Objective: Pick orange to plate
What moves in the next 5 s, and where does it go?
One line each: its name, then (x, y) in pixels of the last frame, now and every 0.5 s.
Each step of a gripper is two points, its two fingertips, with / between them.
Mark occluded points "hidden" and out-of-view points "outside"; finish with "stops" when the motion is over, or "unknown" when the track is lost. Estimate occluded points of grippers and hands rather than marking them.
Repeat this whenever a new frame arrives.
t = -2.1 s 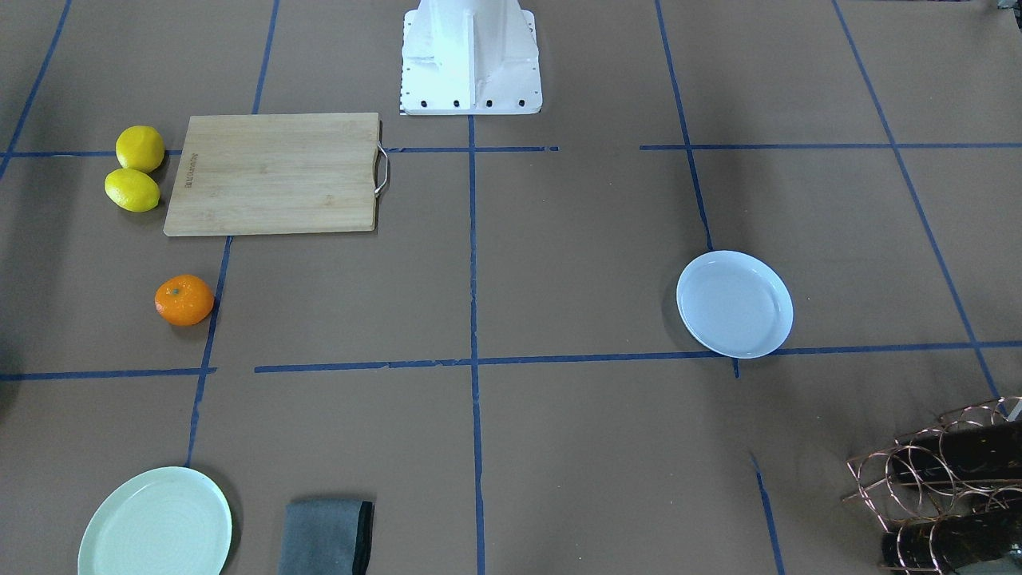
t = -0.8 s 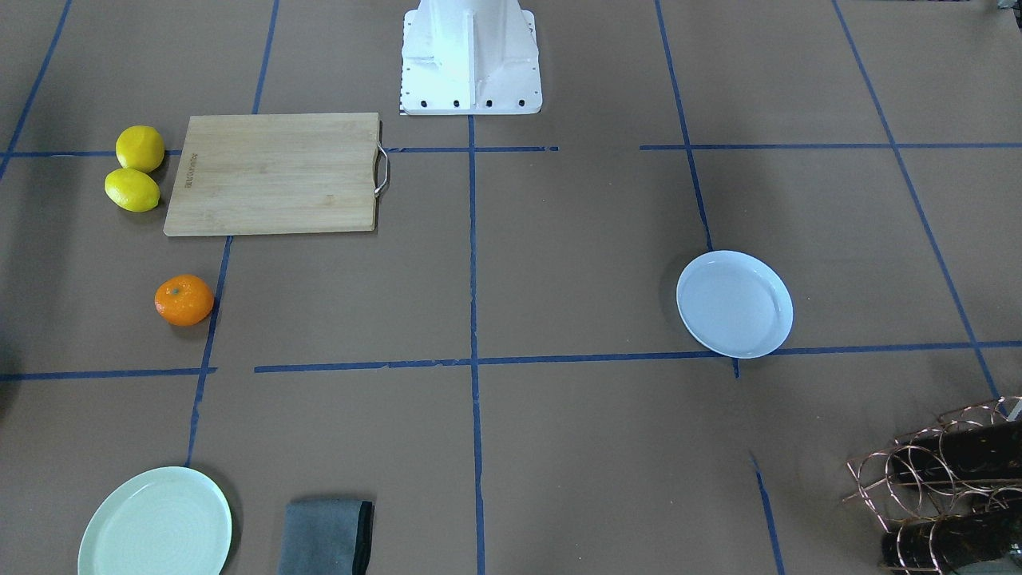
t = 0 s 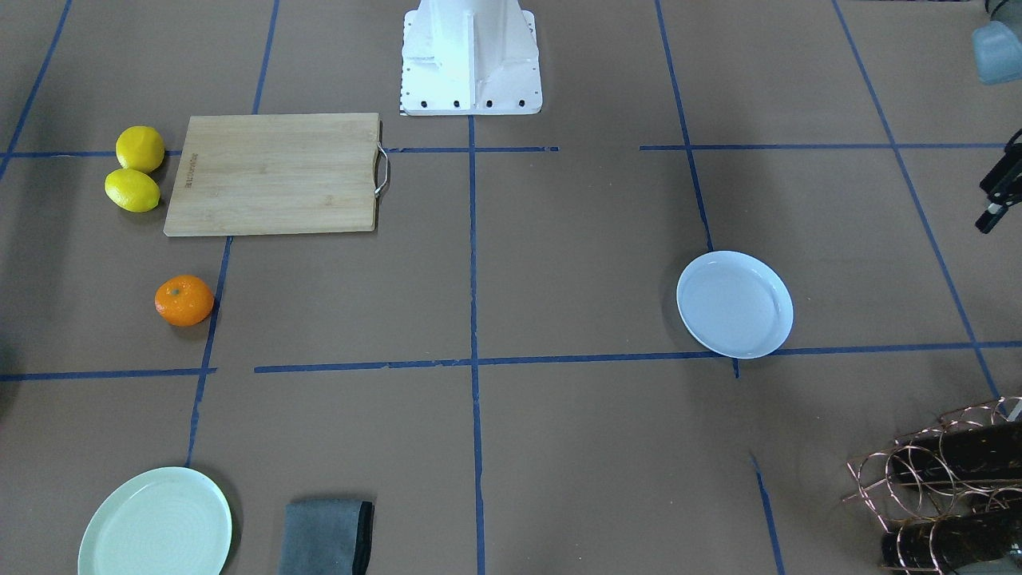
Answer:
pale blue plate: (735, 303) (735, 303) (733, 304) (731, 304) (728, 305) (667, 311) (589, 311) (495, 293) (486, 290) (477, 287) (474, 286)
robot's left gripper: outside/(980, 232) (874, 288)/(843, 286) (801, 305)/(776, 305) (794, 306)/(771, 306) (785, 305)/(768, 305) (754, 303)/(754, 303) (640, 316)/(639, 316) (551, 296)/(550, 295) (534, 290)/(531, 290) (569, 290)/(536, 282) (796, 304)/(728, 285)

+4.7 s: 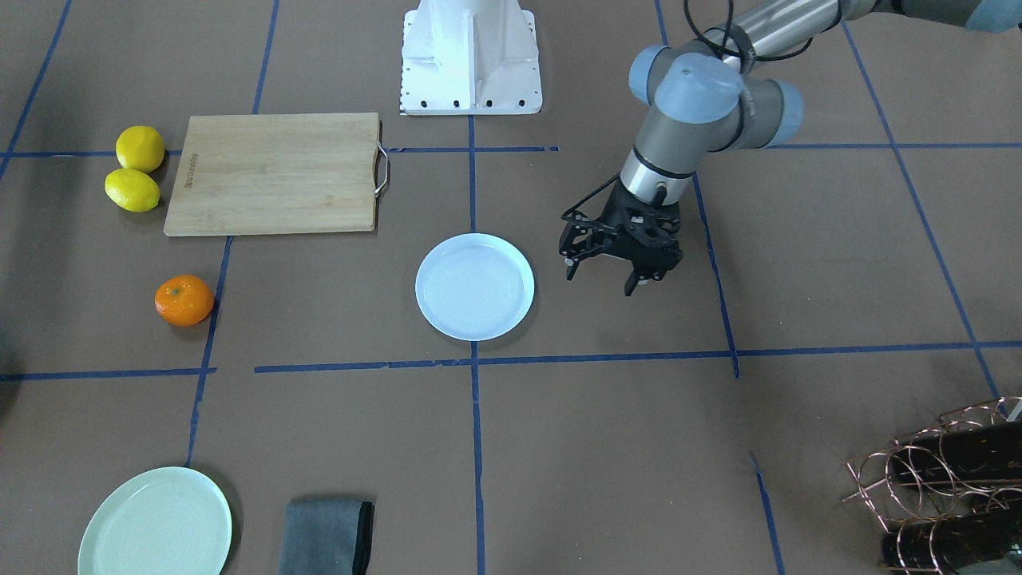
orange: (184, 300) (184, 300) (184, 300) (184, 300) (184, 300) (184, 300) (185, 300) (190, 298) (267, 284) (353, 273) (399, 273)
robot's left gripper: (620, 293)/(575, 280) (888, 299)/(817, 283) outside/(989, 242) outside outside stops
robot's right gripper: outside outside outside (51, 272)/outside (148, 287)/(78, 302) (205, 304)/(143, 317) (217, 304)/(156, 316) (217, 306)/(164, 317) (280, 293)/(228, 302) (437, 284)/(386, 287) (495, 293)/(447, 291)

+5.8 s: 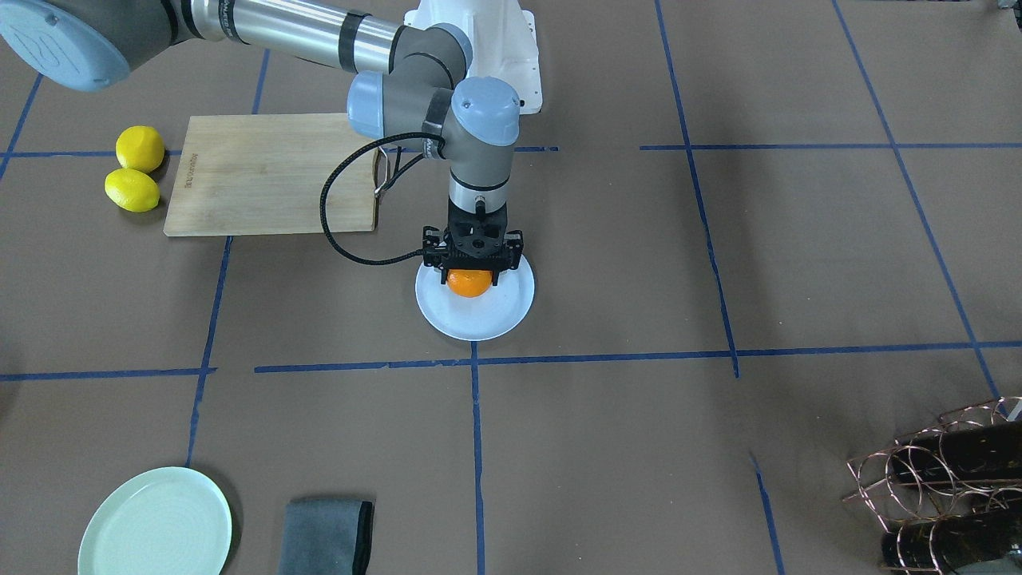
robot's right gripper: (496, 288)/(450, 286) (506, 285)/(450, 284) (465, 296)/(401, 302) (219, 322)/(140, 346) outside outside outside outside outside outside outside

